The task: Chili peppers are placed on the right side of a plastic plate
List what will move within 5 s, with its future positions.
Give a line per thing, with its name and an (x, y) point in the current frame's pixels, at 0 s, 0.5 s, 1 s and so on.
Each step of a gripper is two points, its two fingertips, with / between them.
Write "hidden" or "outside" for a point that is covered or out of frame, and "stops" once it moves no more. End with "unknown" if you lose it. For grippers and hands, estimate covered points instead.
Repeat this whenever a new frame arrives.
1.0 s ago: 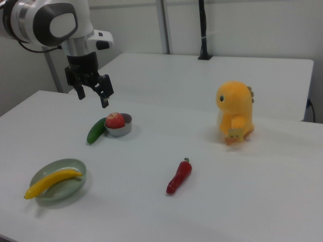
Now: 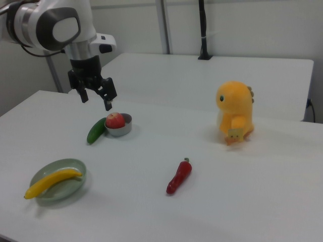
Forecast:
red chili pepper: (180, 176) (180, 176) (180, 176) (180, 176) (180, 176) (180, 176) (174, 165) (167, 151) (129, 143) (88, 149) (74, 172)
gripper: (109, 109)/(88, 102) (136, 123)/(113, 118) (162, 141)/(140, 136) (178, 158)/(157, 152) (189, 170)/(167, 165) (191, 179)/(171, 174) (186, 179)/(177, 177) (183, 162)/(174, 160) (133, 138)/(123, 136) (95, 152)/(85, 148) (84, 177)/(75, 174)

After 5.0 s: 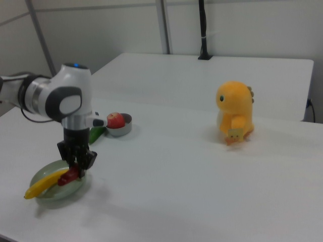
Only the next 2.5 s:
red chili pepper: (74, 171) (77, 177) (81, 182) (84, 187) stops
gripper: (83, 176)/(74, 172) (90, 188)/(82, 185) (92, 189)/(80, 184) (96, 172)/(76, 164) (92, 122)/(73, 113) (107, 105)/(86, 97)

